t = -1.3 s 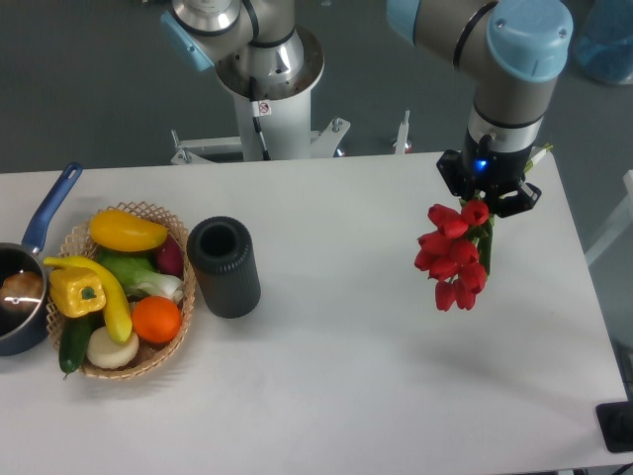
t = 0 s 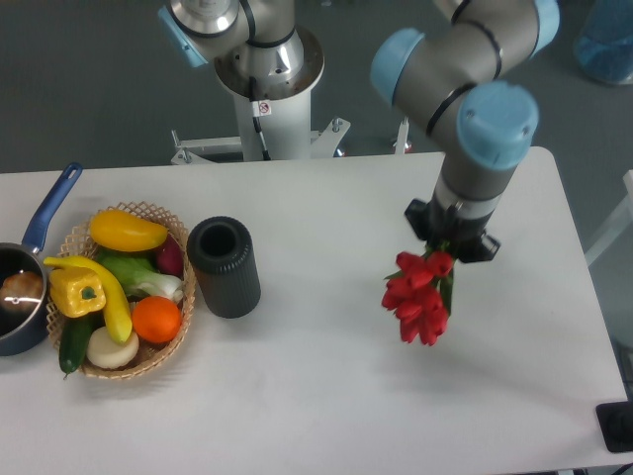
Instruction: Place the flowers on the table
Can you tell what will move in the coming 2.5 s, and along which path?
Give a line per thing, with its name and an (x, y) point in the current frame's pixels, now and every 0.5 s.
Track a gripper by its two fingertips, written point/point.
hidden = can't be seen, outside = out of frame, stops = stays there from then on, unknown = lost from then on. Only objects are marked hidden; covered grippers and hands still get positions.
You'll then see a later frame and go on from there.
red tulip bouquet: (421, 292) (391, 325) (387, 332) (370, 327) (353, 322) (344, 320)
robot gripper: (442, 247)/(456, 252) (408, 282)/(422, 287) (399, 287)/(420, 294) (406, 279)/(444, 293) (414, 271)/(468, 292) (418, 266)/(482, 291)

